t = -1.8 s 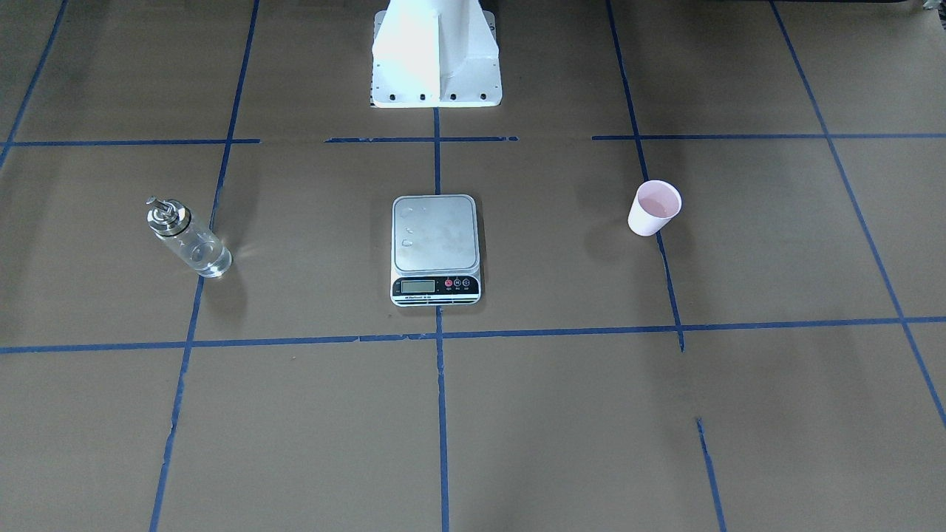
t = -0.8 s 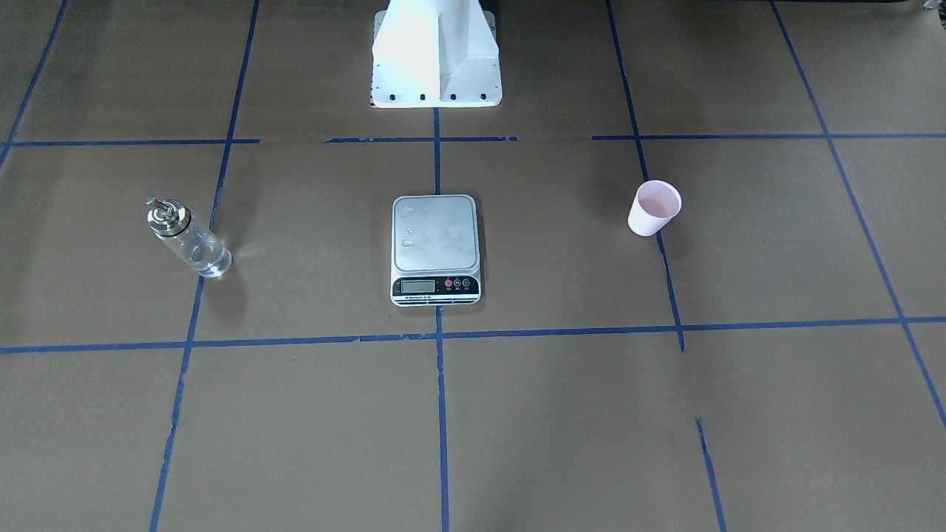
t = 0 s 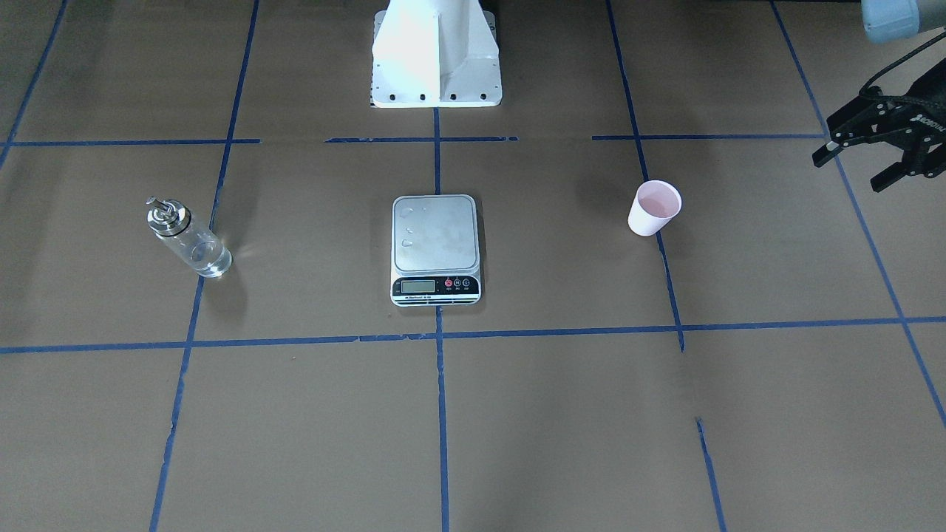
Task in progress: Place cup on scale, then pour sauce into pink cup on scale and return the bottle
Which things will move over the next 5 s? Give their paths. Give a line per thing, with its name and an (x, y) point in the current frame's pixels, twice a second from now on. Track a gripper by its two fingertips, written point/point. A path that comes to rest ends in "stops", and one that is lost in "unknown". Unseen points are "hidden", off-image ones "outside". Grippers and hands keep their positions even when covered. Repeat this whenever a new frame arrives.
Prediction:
pink cup: (653, 208) (653, 208) (653, 208) (653, 208) (652, 205) (650, 201) (648, 196) (615, 181) (571, 161) (528, 174) (485, 194)
robot's left gripper: (873, 188)/(817, 165) (789, 181)/(736, 176) (698, 184)/(653, 193) (688, 191)/(647, 199) (693, 190)/(652, 197) (688, 195)/(655, 201) (670, 199)/(665, 199) (641, 169)/(640, 169) (583, 155)/(581, 155) (536, 174)/(534, 175) (488, 198)/(486, 198)
robot's right gripper: outside outside outside outside outside outside outside outside (61, 154)/outside (123, 124)/(56, 129) (139, 129)/(73, 139)

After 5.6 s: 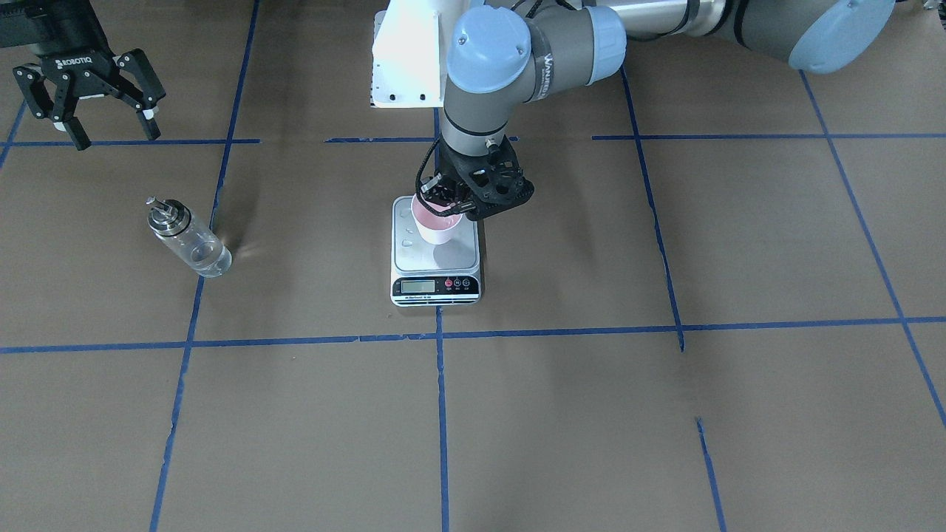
robot's left gripper: (457, 208)/(455, 209) (452, 203)/(450, 204) (455, 206)/(453, 207) (455, 210)/(450, 212) (480, 194)/(431, 205) (528, 192)/(467, 201) (570, 182)/(510, 188) (609, 174)/(549, 177) (655, 181)/(594, 179) (672, 185)/(610, 181) (679, 187)/(616, 185)
robot's right gripper: (154, 138)/(89, 148) (156, 140)/(90, 150) (162, 140)/(96, 150) (166, 148)/(100, 158) (166, 154)/(101, 164) (189, 163)/(126, 171) (193, 185)/(136, 195) (212, 197)/(156, 206) (226, 207)/(170, 215) (213, 220)/(157, 226) (214, 228)/(156, 233)

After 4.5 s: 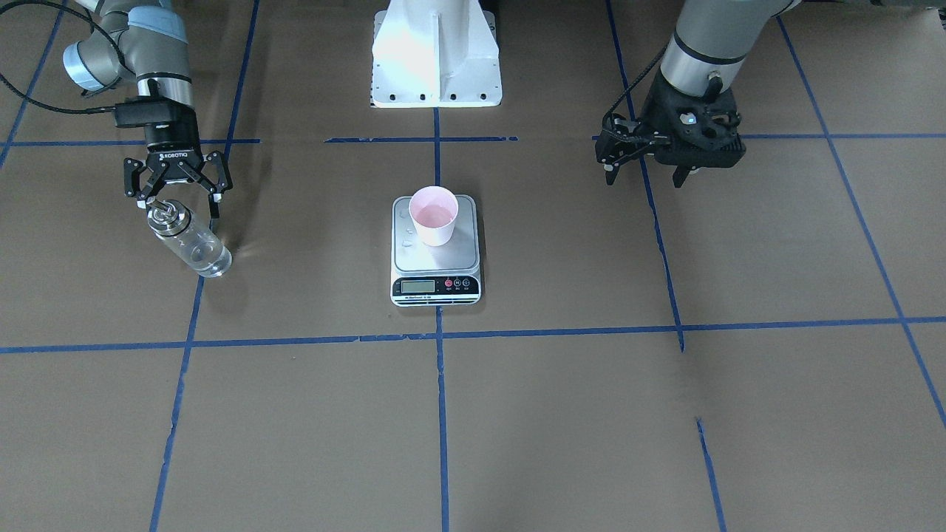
clear glass bottle with metal spout: (189, 239) (189, 239) (189, 239) (188, 238) (182, 235) (208, 224) (225, 219) (238, 210) (265, 202) (298, 198) (315, 196)
robot's left gripper: (672, 185)/(610, 181) (679, 187)/(616, 185) (681, 188)/(618, 186) (681, 188)/(618, 186) (692, 188)/(628, 186) (781, 180)/(714, 172) (939, 186)/(861, 167) outside outside outside outside
robot's right gripper: (213, 220)/(157, 226) (214, 228)/(156, 233) (220, 241)/(162, 246) (216, 254)/(167, 258) (211, 254)/(165, 260) (236, 243)/(186, 249) (262, 242)/(210, 246) (263, 236)/(215, 231) (291, 212)/(253, 202) (334, 213)/(306, 199) (330, 215)/(312, 196)

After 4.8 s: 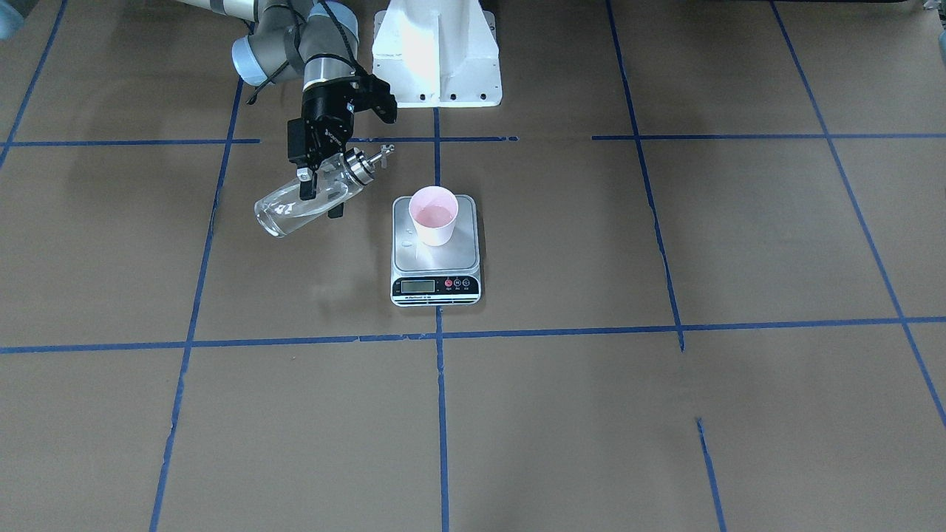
clear glass bottle with metal spout: (315, 195) (315, 196) (315, 197) (316, 198) (318, 199) (321, 199) (321, 200) (319, 201) (317, 203) (315, 205) (301, 211)
robot's right gripper: (333, 215)/(311, 197) (331, 217)/(316, 197) (326, 223)/(317, 203) (327, 224)/(324, 203) (333, 224)/(332, 202) (331, 224)/(331, 202) (327, 226)/(327, 205) (329, 225)/(325, 203) (344, 224)/(326, 204) (358, 225)/(324, 215) (326, 225)/(284, 219)

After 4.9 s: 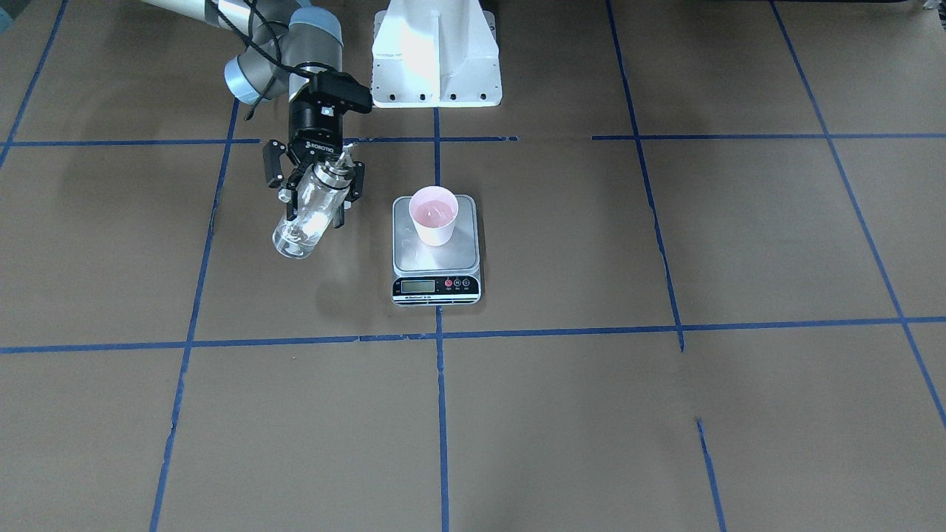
clear glass bottle with metal spout: (313, 207) (260, 227) (206, 247) (167, 262) (167, 263) (168, 263) (170, 265) stops
robot's right gripper: (337, 225)/(296, 218) (275, 247)/(229, 245) (211, 278)/(164, 280) (190, 284)/(145, 285) (190, 284)/(146, 286) (190, 286)/(147, 287) (192, 287)/(150, 288) (196, 287)/(153, 288) (197, 286)/(154, 288) (199, 285)/(152, 287) (203, 280)/(145, 282)

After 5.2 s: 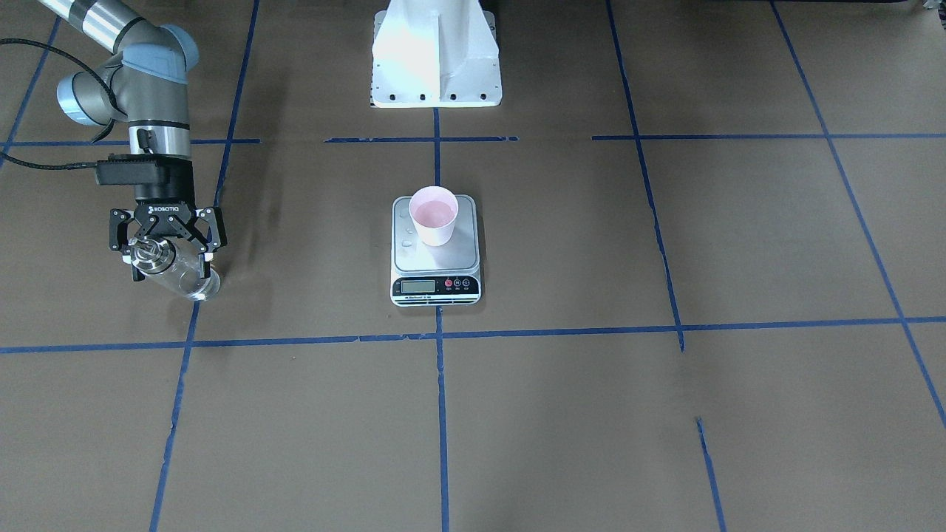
robot's right gripper: (204, 276)/(143, 279) (204, 249)/(143, 254) (177, 217)/(117, 221) (149, 169)/(78, 167) (106, 134)/(22, 126) outside outside outside outside outside outside

